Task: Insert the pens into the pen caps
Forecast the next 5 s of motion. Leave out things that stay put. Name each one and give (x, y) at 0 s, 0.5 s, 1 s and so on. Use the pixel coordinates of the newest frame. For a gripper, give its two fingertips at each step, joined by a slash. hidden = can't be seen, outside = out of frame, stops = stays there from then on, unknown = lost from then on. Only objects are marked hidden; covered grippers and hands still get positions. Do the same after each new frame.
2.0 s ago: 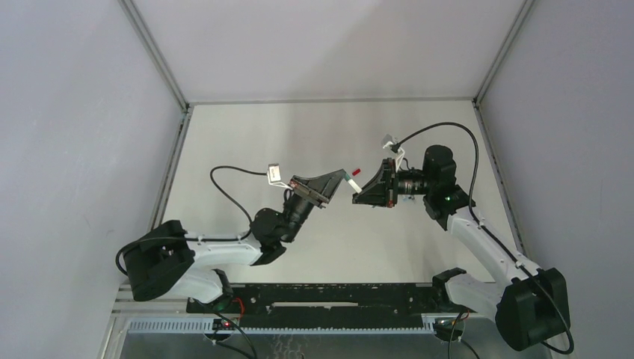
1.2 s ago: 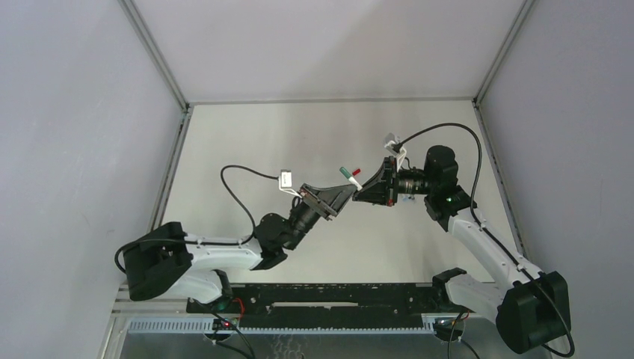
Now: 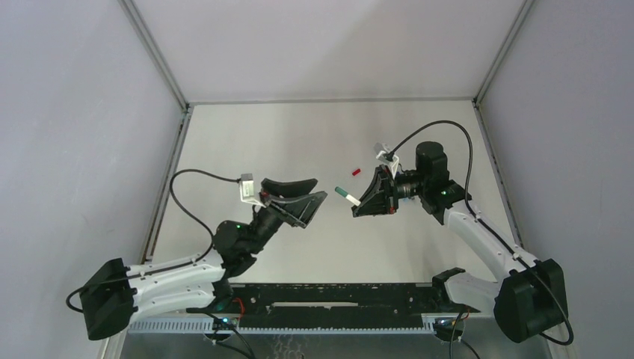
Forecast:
white pen with green cap: (355, 201) (355, 202) (355, 203) (358, 203) (362, 202) (366, 202) (366, 205) (363, 207) (363, 196) (370, 187) (380, 184)
robot's left gripper: (315, 180)/(323, 192) (334, 181)/(339, 188) (342, 183)/(344, 185) (344, 181)/(344, 181) (351, 180)/(351, 180) (354, 182)/(354, 182) (362, 183)/(362, 183) (351, 194)/(353, 196) (312, 194)/(319, 202) (308, 207)/(320, 212) (306, 211)/(318, 216)
robot's right gripper: (353, 212)/(352, 211) (352, 214)/(352, 212) (352, 214)/(352, 212) (352, 213)/(352, 211) (358, 211)/(358, 210) (359, 212)/(359, 210) (366, 213)/(366, 212) (357, 216)/(357, 214) (361, 204)/(361, 202) (372, 190)/(373, 189) (380, 190)/(381, 189)

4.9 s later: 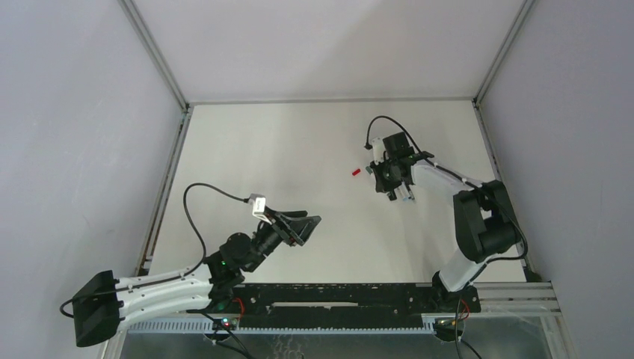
white pen with red tip: hidden hidden hidden hidden (234, 247) (234, 247) (234, 247) (234, 247) (234, 247) (237, 246) (289, 238)
robot's left gripper: (306, 211)/(318, 216) (307, 211)/(318, 215) (307, 211)/(319, 215) (305, 215)/(318, 219) (289, 200)/(310, 206) (255, 201)/(277, 216) (242, 220)/(258, 239) (237, 235)/(247, 252) (240, 243)/(244, 250) (244, 242)/(244, 242) (290, 205)/(290, 205)
robot's right gripper: (379, 188)/(381, 188) (380, 194)/(383, 192) (380, 194)/(385, 192) (379, 183)/(384, 181) (379, 172)/(383, 169) (363, 184)/(369, 172) (366, 188)/(371, 177) (367, 188)/(372, 177) (370, 186)/(375, 175) (375, 185)/(379, 175) (380, 182)/(384, 172)

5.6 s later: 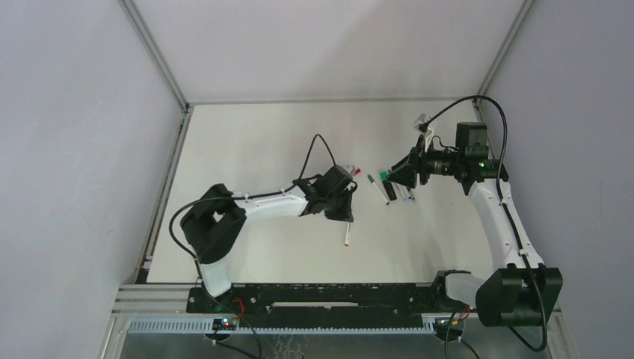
red pen cap: (356, 172) (356, 172) (356, 172) (356, 172) (356, 172) (356, 172) (355, 172) (350, 178) (345, 184) (335, 200) (332, 202)
robot's left gripper: (351, 219)/(351, 219) (355, 220)/(359, 219) (345, 211)/(350, 211) (306, 195)/(322, 203) (286, 208)/(301, 216) (281, 212)/(297, 218) stops
robot's right gripper: (387, 177)/(393, 169) (388, 177)/(393, 169) (387, 179)/(393, 171) (379, 205)/(379, 178) (368, 183)/(362, 166) (362, 176)/(358, 166) (360, 176)/(357, 167) (356, 174)/(354, 169) (353, 175)/(353, 175) (338, 202)/(338, 202) (326, 201)/(337, 198)

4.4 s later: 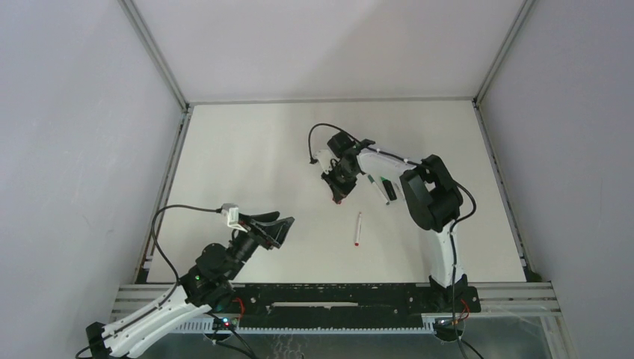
white pen with red tip: (358, 228) (358, 228) (358, 228) (358, 228) (358, 228) (358, 228) (358, 228) (357, 228) (349, 223) (337, 214) (339, 201)
robot's left gripper: (279, 212)/(292, 217) (282, 213)/(293, 217) (284, 213)/(297, 216) (294, 218)/(310, 215) (339, 214)/(357, 213) (353, 225)/(363, 226) (359, 227)/(364, 228) (358, 228)/(362, 229) (355, 227)/(355, 227) (340, 215)/(340, 215) (337, 194)/(337, 194)
robot's right gripper: (338, 199)/(338, 199) (328, 201)/(335, 199) (333, 182)/(346, 175) (378, 180)/(392, 166) (381, 180)/(393, 167) (381, 181)/(393, 170) (381, 181)/(393, 170) (381, 181)/(393, 170) (381, 181)/(393, 170) (376, 186)/(385, 174) (359, 203)/(362, 189)

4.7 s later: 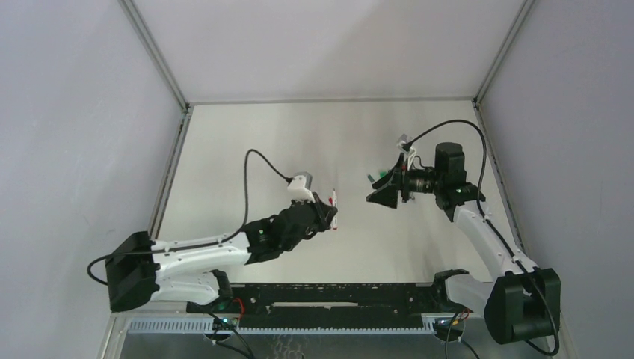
white pen with red tip: (335, 209) (341, 195) (348, 185) (352, 193) (355, 201) (357, 205) (358, 207) (359, 202) (359, 196) (363, 194) (368, 191)
robot's left gripper: (335, 208)/(335, 208) (340, 187)/(340, 187) (348, 186)/(348, 186) (344, 186)/(350, 186) (330, 191)/(337, 199) (350, 197)/(356, 203) (356, 197)/(356, 198) (358, 190)/(358, 190) (355, 186)/(355, 187) (334, 192)/(339, 195) (308, 201)/(322, 199)
robot's right gripper: (367, 198)/(372, 186) (351, 206)/(354, 194) (345, 204)/(349, 196) (348, 202)/(348, 201) (353, 214)/(353, 213) (354, 218)/(354, 218) (355, 218)/(355, 218) (354, 212)/(353, 204) (353, 206)/(352, 204) (359, 205)/(359, 202) (363, 200)/(363, 197)

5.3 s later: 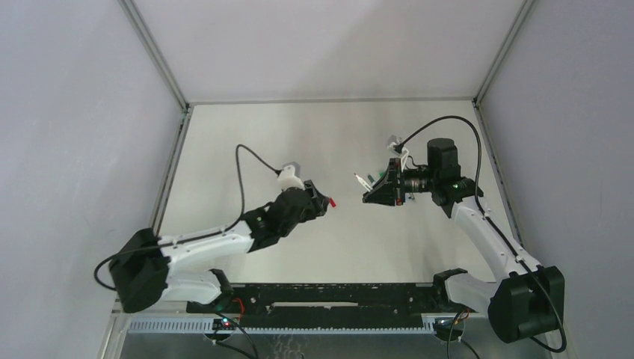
red pen cap: (332, 202) hidden (332, 202) (332, 202) (331, 203) (322, 208) (311, 225) (310, 226) (310, 226) (317, 215) (318, 192)
robot's left gripper: (316, 201)/(328, 198) (329, 201)/(337, 199) (328, 202)/(335, 200) (329, 202)/(334, 201) (330, 202)/(333, 201) (324, 207)/(324, 207) (310, 225)/(312, 226) (308, 228)/(312, 228) (311, 227)/(311, 227) (317, 221)/(317, 221) (316, 187)/(316, 187)

